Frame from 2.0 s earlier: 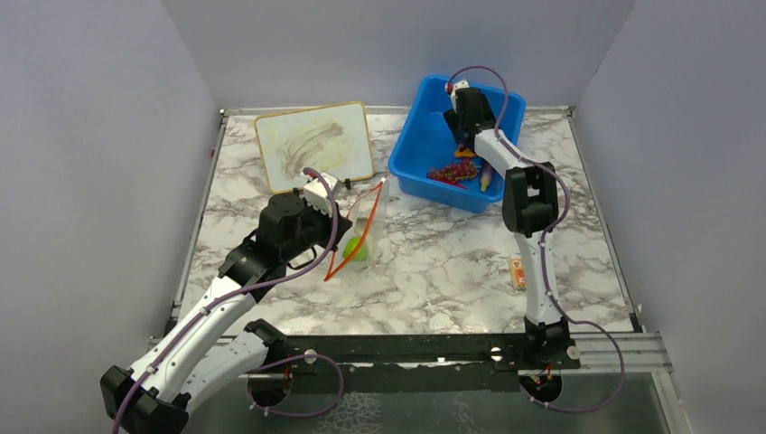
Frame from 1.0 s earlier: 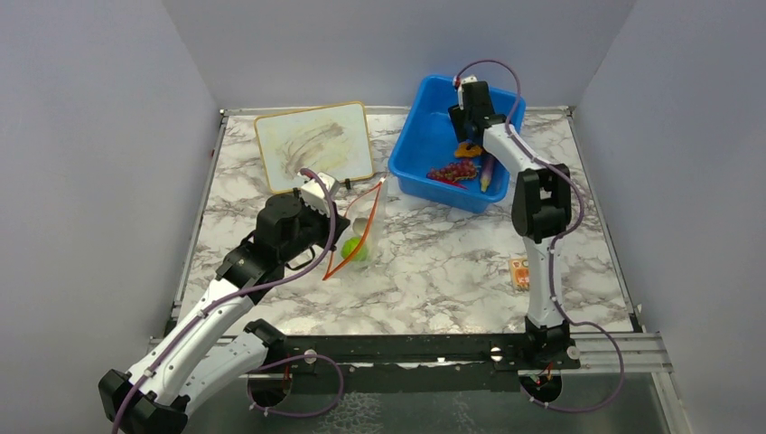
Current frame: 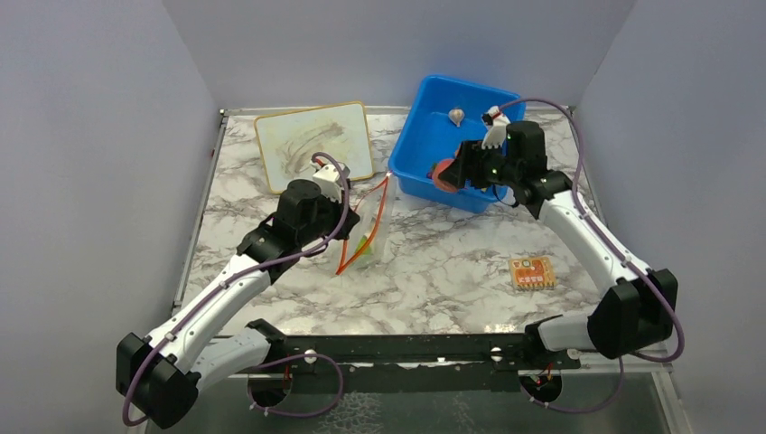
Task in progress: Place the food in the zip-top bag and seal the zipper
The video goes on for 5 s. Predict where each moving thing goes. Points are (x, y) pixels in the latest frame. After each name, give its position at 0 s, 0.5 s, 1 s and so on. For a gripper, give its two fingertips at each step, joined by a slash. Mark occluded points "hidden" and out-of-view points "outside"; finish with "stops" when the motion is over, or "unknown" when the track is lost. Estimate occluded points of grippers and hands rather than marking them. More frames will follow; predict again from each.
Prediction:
clear zip-top bag with orange zipper: (366, 225) (375, 224) (378, 226) (379, 228) (380, 229) (382, 229) (386, 228) (386, 228) (383, 227) (378, 222) (370, 224)
pink-red peach: (446, 175) (433, 199) (412, 203) (399, 206) (399, 208) (403, 211) (401, 215) (390, 233) (386, 230) (387, 222) (375, 224)
robot's left gripper: (359, 216)/(359, 216) (370, 212)/(370, 212) (382, 215)/(382, 215) (389, 217)/(389, 217) (385, 217)/(385, 217) (385, 212)/(385, 212) (386, 212)/(386, 212) (386, 213)/(386, 213) (385, 213)/(385, 213) (371, 201)/(371, 201) (360, 206)/(360, 206)
robot's right gripper: (442, 175)/(461, 173) (433, 199)/(444, 197) (415, 201)/(422, 200) (397, 203)/(405, 205) (398, 205)/(410, 208) (402, 209)/(416, 212) (400, 208)/(415, 210) (399, 206)/(418, 208) (396, 201)/(412, 199) (404, 158)/(427, 146) (430, 134)/(451, 126)

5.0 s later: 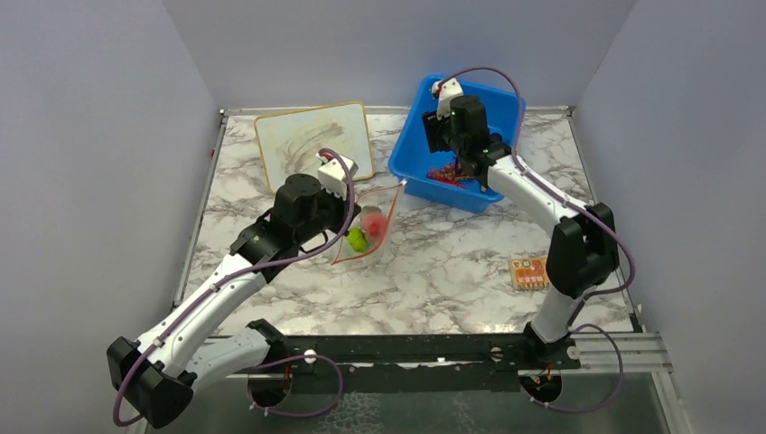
clear zip-top bag with orange zipper: (370, 224) (367, 233) (367, 233) (367, 233) (367, 234) (367, 234) (367, 233) (374, 235) (385, 232) stops
green fruit: (358, 240) (353, 245) (353, 245) (353, 245) (353, 245) (353, 245) (353, 245) (360, 250) (375, 255) stops
pink-red peach: (375, 224) (371, 233) (371, 233) (372, 234) (372, 235) (372, 235) (372, 235) (377, 238) (389, 241) stops
garlic bulb: hidden hidden hidden hidden hidden hidden (456, 125) (452, 149) (438, 186) (411, 208) (395, 215)
robot's left gripper: (360, 207)/(360, 207) (360, 214)/(360, 214) (359, 214)/(359, 214) (360, 215)/(360, 215) (360, 215)/(360, 215) (360, 215)/(360, 215) (359, 215)/(359, 215) (372, 218)/(372, 218) (379, 216)/(379, 216) stops
robot's right gripper: (431, 134)/(451, 125) (449, 116)/(467, 112) (444, 120)/(464, 115) (444, 115)/(462, 111) (447, 120)/(458, 117) (450, 119)/(460, 117) (455, 115)/(466, 113) (452, 155)/(462, 153) (439, 192)/(446, 189) (411, 213)/(416, 211) (397, 217)/(404, 218)

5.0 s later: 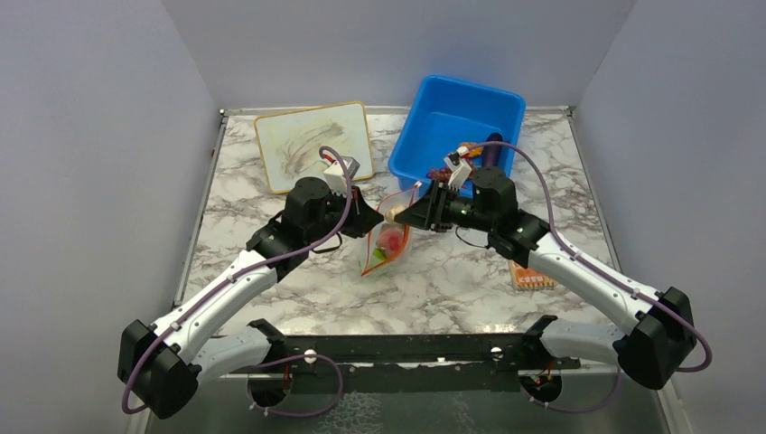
clear zip-top bag with orange zipper: (388, 233) (388, 234) (387, 235) (379, 225) (368, 226) (367, 236) stops
green fruit: (378, 257) (373, 260) (370, 263) (370, 247) (357, 240) (354, 251) stops
pink-red peach: (391, 241) (390, 240) (389, 240) (385, 231) (374, 225) (371, 237) stops
garlic bulb: (395, 215) (400, 217) (394, 222) (394, 216) (381, 210) (383, 220) stops
purple eggplant: (491, 161) (491, 161) (491, 161) (491, 161) (491, 161) (491, 161) (491, 161) (488, 161) (486, 161) (485, 157) (478, 142)
robot's left gripper: (383, 216)/(383, 216) (384, 216)/(384, 216) (385, 216)/(385, 216) (371, 204)/(371, 204) (360, 206)/(360, 206) (362, 223)/(362, 223) stops
robot's right gripper: (397, 217)/(404, 218) (400, 216)/(411, 219) (397, 215)/(411, 219) (394, 201)/(405, 197) (407, 155)/(426, 149) (452, 144)/(469, 142) (481, 136)/(497, 135) (480, 151)/(499, 149) (479, 148)/(494, 147) (476, 143)/(491, 141) (465, 125)/(482, 124)

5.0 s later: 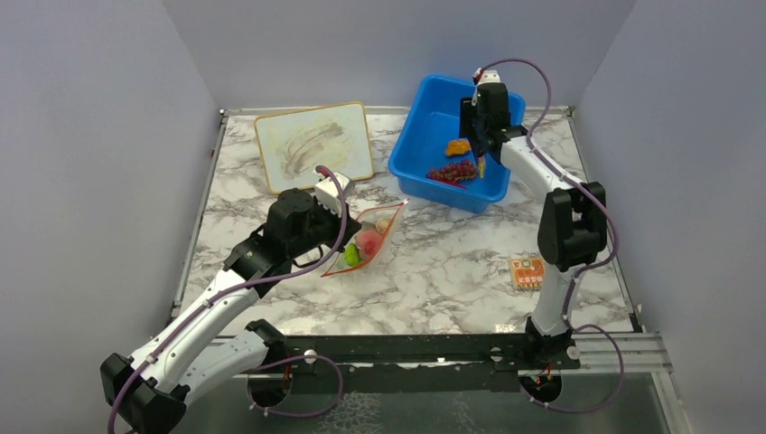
clear zip-top bag with orange zipper: (365, 240) (367, 240) (378, 245) (386, 243) (388, 244) (388, 248) (387, 251) (385, 254) (383, 257) (387, 256) (393, 253)
green fruit: (352, 255) (354, 257) (365, 261) (375, 263) (377, 265) (380, 269) (379, 272) (378, 273) (377, 274) (380, 273) (387, 270)
pink-red peach: (369, 242) (371, 243) (379, 249) (392, 251) (393, 252) (398, 257) (397, 260) hidden hidden hidden hidden
garlic bulb: (382, 224) (383, 225) (391, 231) (403, 235) (405, 237) hidden hidden hidden hidden hidden hidden
purple eggplant: (478, 141) (468, 120) (446, 143) (430, 175) (411, 203) (394, 227) (390, 234) (387, 244) (384, 255) stops
robot's left gripper: (361, 224)/(361, 224) (366, 227)/(366, 227) (373, 226)/(373, 226) (379, 223)/(379, 223) (383, 223)/(383, 223) (387, 228)/(387, 228) (387, 230)/(387, 230) (388, 234)/(388, 234) (383, 239)/(383, 239) (382, 232)/(382, 232) (384, 230)/(384, 230)
robot's right gripper: (465, 125)/(482, 124) (454, 107)/(471, 103) (433, 138)/(445, 128) (420, 177)/(425, 158) (409, 214)/(408, 188) (387, 241)/(380, 216) (385, 243)/(378, 220) (391, 262)/(382, 242) stops

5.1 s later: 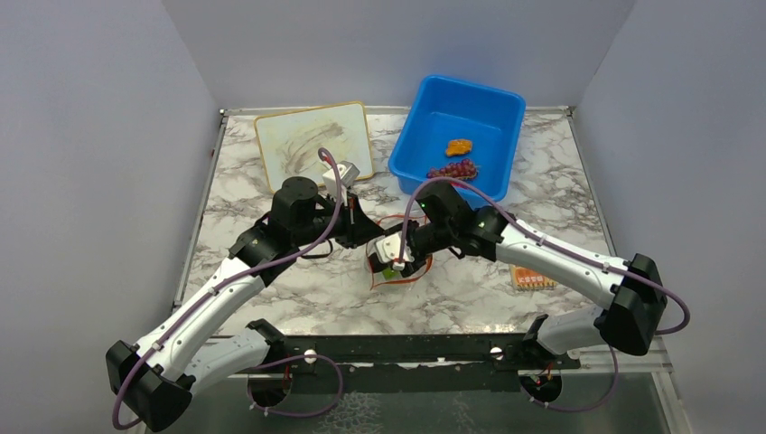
clear zip-top bag with orange zipper: (395, 252) (387, 255) (382, 247) (375, 244) stops
green fruit: (389, 270) (365, 281) (369, 278) (362, 269) (353, 259) (347, 253) (348, 252) hidden hidden hidden hidden
pink-red peach: hidden hidden (389, 254) (383, 250) (375, 244) (369, 240) stops
purple eggplant: (385, 255) (382, 258) (379, 251) (373, 245) (367, 239) (365, 238) (367, 247) stops
robot's left gripper: (384, 230)/(384, 230) (384, 230)/(384, 230) (372, 224)/(372, 224) (360, 211)/(360, 211) (358, 224)/(358, 224) stops
robot's right gripper: (390, 264)/(382, 245) (393, 266)/(381, 235) (382, 245)/(383, 209) (392, 189)/(415, 168) (433, 193)/(446, 168) (439, 201)/(449, 177) (443, 194)/(451, 178) (430, 165)/(448, 147) (446, 140)/(467, 129) (448, 153)/(476, 146) (447, 156)/(474, 149)

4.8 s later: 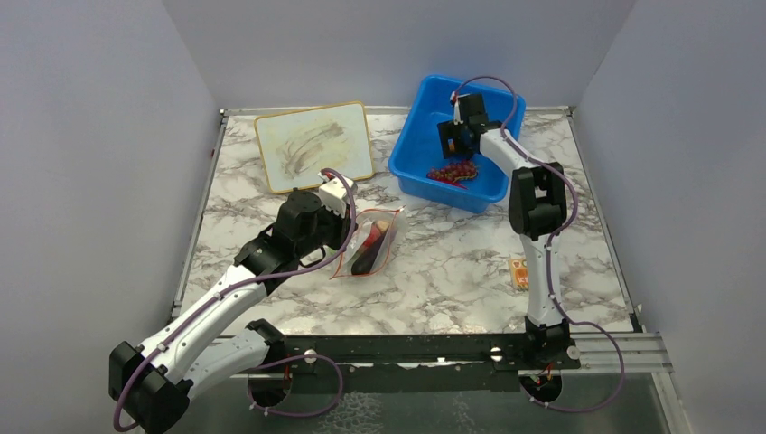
purple eggplant: (369, 251) (369, 251) (369, 251) (369, 251) (370, 251) (376, 247) (376, 239) (379, 239) (382, 239) (381, 237) (375, 239)
orange food piece: (458, 147) (458, 147) (456, 146) (457, 149) (461, 134) (431, 140) (415, 160) (400, 191) (385, 222) (370, 234) (359, 242)
robot's left gripper: (357, 224)/(357, 224) (356, 223)/(356, 223) (356, 223)/(356, 223) (356, 223)/(356, 223) (357, 223)/(357, 223) (369, 220)/(369, 220) (374, 206)/(374, 206) (379, 202)/(379, 202) (379, 202)/(379, 202) (376, 202)/(376, 202) (364, 206)/(364, 206)
robot's right gripper: (448, 155)/(475, 148) (445, 152)/(474, 146) (444, 147)/(468, 141) (447, 153)/(467, 146) (451, 135)/(472, 129) (424, 139)/(444, 128) (410, 172)/(426, 156) (386, 210)/(397, 194) (381, 217)/(395, 200) (381, 217)/(400, 196) (394, 178)/(424, 155)

